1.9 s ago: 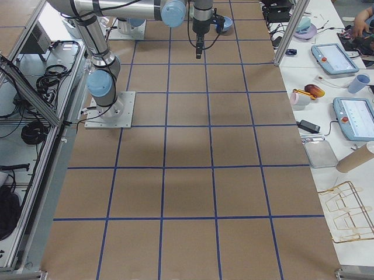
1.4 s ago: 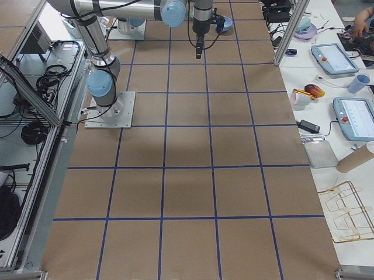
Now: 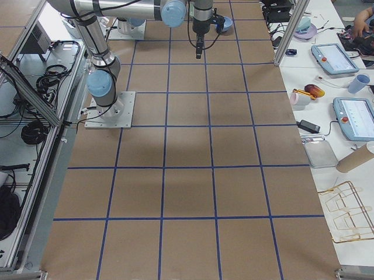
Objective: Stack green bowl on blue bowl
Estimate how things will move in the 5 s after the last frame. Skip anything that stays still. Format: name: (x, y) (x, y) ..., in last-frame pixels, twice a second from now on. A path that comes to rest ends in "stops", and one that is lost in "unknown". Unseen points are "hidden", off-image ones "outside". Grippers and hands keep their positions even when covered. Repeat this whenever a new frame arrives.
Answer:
green bowl: hidden hidden hidden hidden hidden (227, 12) (226, 12) (226, 13) (226, 14) (225, 17) (223, 21)

